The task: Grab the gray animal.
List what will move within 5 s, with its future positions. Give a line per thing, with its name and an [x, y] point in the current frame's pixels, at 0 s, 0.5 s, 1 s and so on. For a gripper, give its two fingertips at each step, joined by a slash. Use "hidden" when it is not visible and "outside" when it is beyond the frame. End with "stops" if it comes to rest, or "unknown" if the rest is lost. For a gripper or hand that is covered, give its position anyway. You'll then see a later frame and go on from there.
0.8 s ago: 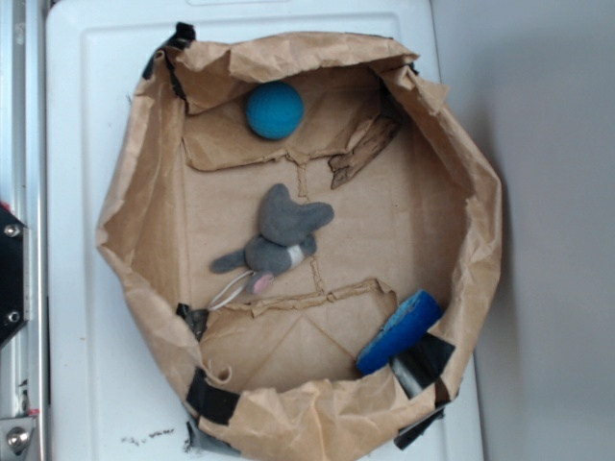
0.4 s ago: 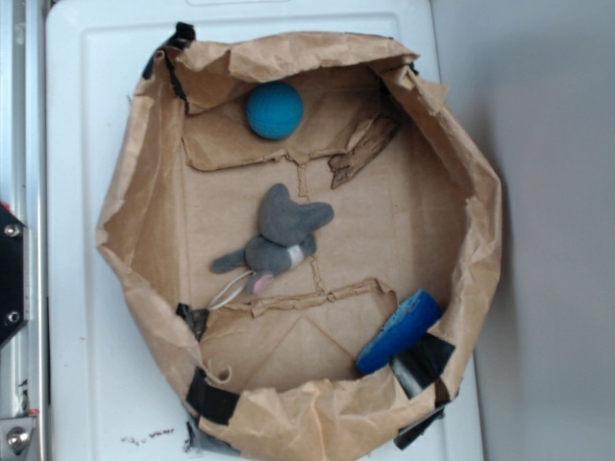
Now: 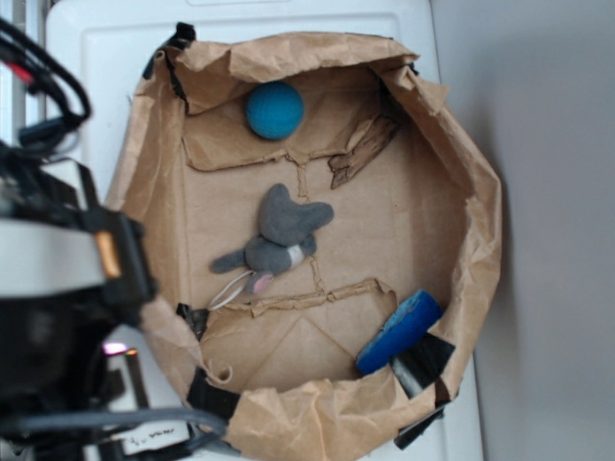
brown paper bag: [304, 246] [304, 246] [304, 246] [304, 246] [304, 246] [304, 246] [302, 247] [293, 252] [291, 253] [293, 252] [300, 249]
black robot gripper: [123, 255]/[113, 351] [254, 206]/[246, 315] [279, 197]/[271, 307] [272, 207]/[264, 308] [265, 218]/[258, 309] [259, 228]/[251, 309] [204, 254]/[204, 338] [134, 252]/[159, 332] [122, 245]/[155, 326] [141, 235]/[178, 318] [210, 224]/[245, 305]

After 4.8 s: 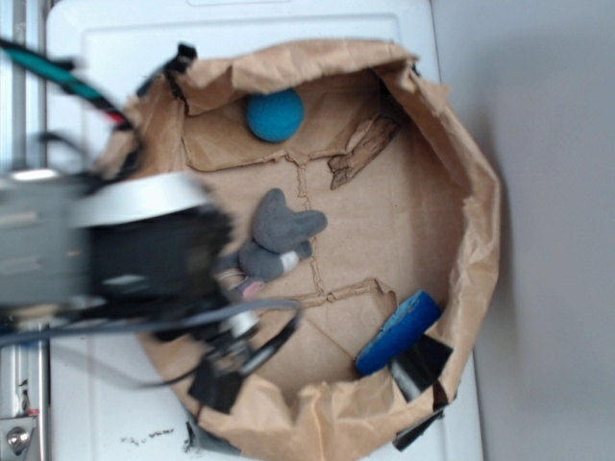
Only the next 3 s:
gray plush animal: [274, 243] [281, 243] [288, 242] [295, 242] [291, 244] [288, 242] [306, 238]
black robot gripper: [197, 227]/[234, 309] [230, 220]/[261, 298] [263, 214]/[289, 287] [296, 208]/[316, 276] [295, 212]/[312, 264] [295, 211]/[308, 251] [313, 206]/[328, 248]

